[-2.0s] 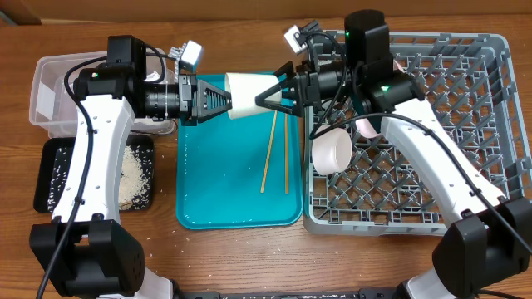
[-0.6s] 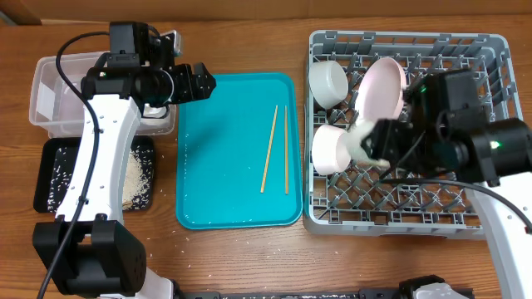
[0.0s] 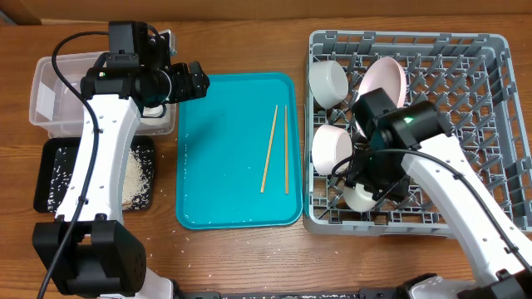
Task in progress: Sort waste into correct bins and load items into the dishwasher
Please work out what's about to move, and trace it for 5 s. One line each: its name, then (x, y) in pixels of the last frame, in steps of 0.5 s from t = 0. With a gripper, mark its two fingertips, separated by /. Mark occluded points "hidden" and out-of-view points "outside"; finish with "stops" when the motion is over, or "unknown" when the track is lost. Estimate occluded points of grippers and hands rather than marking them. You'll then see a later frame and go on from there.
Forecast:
wooden chopstick: (269, 149) (269, 149) (269, 149) (269, 149) (269, 149) (266, 142) (292, 127) (351, 114) (359, 113) stops
robot's left gripper: (176, 89)/(208, 81) (175, 90)/(208, 81) (165, 87)/(202, 77) (138, 89)/(179, 77) stops
robot's right gripper: (354, 186)/(381, 193) (341, 180)/(376, 190) (300, 109)/(328, 113) (264, 141)/(280, 142) (268, 151)/(275, 152) (272, 153)/(272, 153) (302, 92)/(302, 92) (363, 91)/(383, 88) (295, 94)/(315, 89) (268, 127)/(287, 122) (272, 140)/(290, 135)

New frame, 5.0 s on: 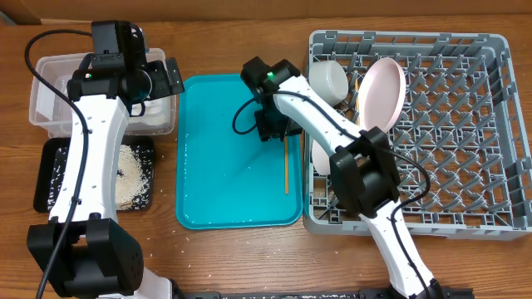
wooden chopstick: (286, 149) (278, 151) (276, 124) (358, 105) (359, 108) (359, 111) stops
robot's right gripper: (272, 139)/(290, 134) (277, 141)/(278, 141) (274, 106)/(274, 106) (363, 56)/(363, 56) (367, 77)/(384, 76) (363, 46)/(400, 49) (507, 99)/outside (492, 137)/outside (419, 150)/(466, 154) (401, 164)/(443, 168) (401, 164)/(442, 168)

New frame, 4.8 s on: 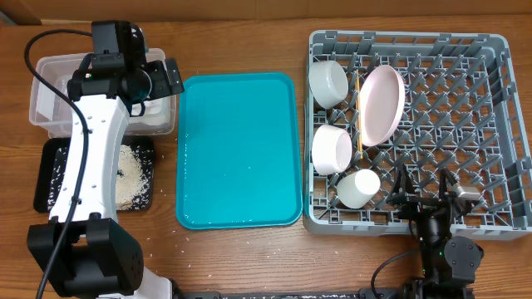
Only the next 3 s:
robot's left gripper: (136, 89)/(177, 77) (135, 88)/(176, 77) (119, 116)/(165, 109) (127, 174)/(172, 168) (131, 179)/(175, 174) stops

